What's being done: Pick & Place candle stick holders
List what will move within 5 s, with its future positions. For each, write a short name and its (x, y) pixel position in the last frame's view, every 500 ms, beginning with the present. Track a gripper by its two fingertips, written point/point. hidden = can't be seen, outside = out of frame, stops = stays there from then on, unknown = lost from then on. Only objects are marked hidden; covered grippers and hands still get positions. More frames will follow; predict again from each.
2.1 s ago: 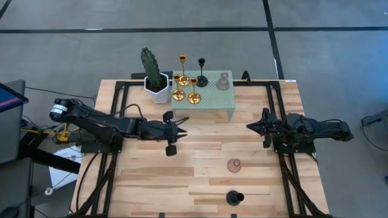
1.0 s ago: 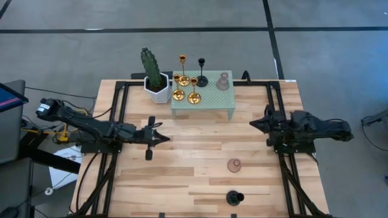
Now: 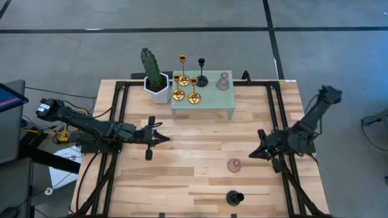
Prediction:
black candlestick holder: (235, 198) (235, 198) (235, 198) (235, 198) (234, 198) (234, 198) (234, 199) (234, 199) (233, 198) (226, 181) (219, 146)
robot's right gripper: (250, 157)/(250, 157) (249, 167)/(249, 167) (246, 176)/(246, 176) (244, 191)/(244, 191) (240, 194)/(240, 193) (238, 207)/(236, 200) (236, 202)/(235, 196) (234, 202)/(233, 196) (231, 199)/(231, 198) (221, 183)/(221, 183) (218, 144)/(218, 144)

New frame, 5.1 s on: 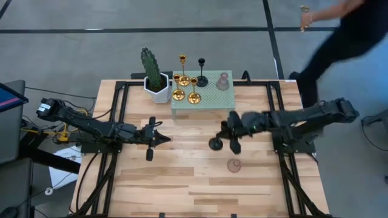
black candlestick holder: (218, 139) (210, 113) (206, 94) (207, 88) stops
robot's right gripper: (217, 136)/(217, 136) (206, 110)/(206, 110) (202, 91)/(202, 91) (206, 85)/(206, 85) (204, 86)/(204, 86) (204, 87)/(205, 85) (204, 89)/(205, 84) (210, 87)/(212, 81) (221, 109)/(222, 104) (220, 121)/(220, 119) (223, 126)/(223, 126)

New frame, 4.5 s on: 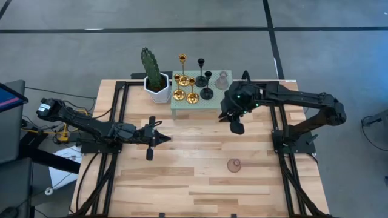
robot's right gripper: (220, 121)/(220, 119) (223, 126)/(223, 126) (230, 127)/(230, 127) (238, 126)/(238, 126) (239, 127)/(239, 127) (239, 129)/(239, 129) (239, 123)/(239, 123) (239, 127)/(239, 127) (243, 142)/(243, 142) (243, 152)/(243, 152) (245, 161)/(245, 161)

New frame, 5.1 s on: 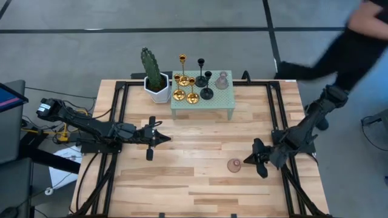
pink glass candle holder: (234, 165) (234, 165) (234, 165) (234, 165) (234, 165) (233, 163) (230, 159) (228, 155) (226, 137) (224, 119) (222, 101)
robot's right gripper: (244, 162)/(244, 162) (245, 164)/(245, 164) (243, 166)/(243, 166) (242, 168)/(242, 167) (237, 169)/(239, 160) (232, 167)/(234, 159) (232, 165)/(233, 161) (225, 155)/(226, 150) (223, 130)/(225, 125) (223, 106)/(225, 102) (219, 96)/(221, 93)

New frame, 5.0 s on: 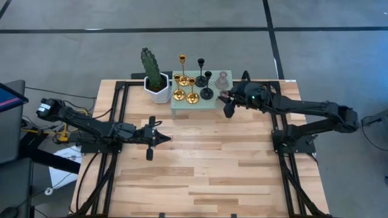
robot's left gripper: (171, 139)/(171, 139) (171, 139)/(171, 139) (171, 139)/(171, 139) (171, 139)/(171, 139) (171, 139)/(171, 139) (171, 139)/(171, 139) (171, 139)/(171, 139) (171, 139)/(171, 139) (171, 139)/(171, 139) (171, 138)/(171, 138) (165, 132)/(165, 132)
robot's right gripper: (219, 96)/(221, 93) (219, 91)/(222, 88) (218, 93)/(223, 87) (223, 97)/(228, 89) (228, 106)/(231, 98) (226, 113)/(229, 104) (221, 114)/(225, 106) (215, 108)/(216, 106) (215, 113)/(215, 113) (213, 118)/(213, 118) (219, 118)/(219, 118)

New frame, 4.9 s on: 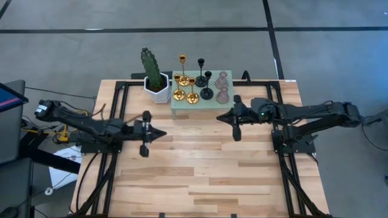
robot's left gripper: (168, 134)/(168, 134) (154, 129)/(154, 129) (145, 125)/(145, 125) (145, 124)/(145, 124) (145, 124)/(145, 125) (145, 124)/(145, 125) (145, 123)/(145, 123) (145, 123)/(145, 123) (145, 123)/(145, 123) (151, 131)/(151, 131) (153, 144)/(153, 144)
robot's right gripper: (217, 119)/(217, 119) (224, 116)/(224, 116) (226, 116)/(226, 116) (237, 114)/(237, 114) (256, 121)/(256, 121) (265, 116)/(265, 116) (260, 118)/(260, 118) (248, 125)/(248, 125) (244, 128)/(244, 128) stops

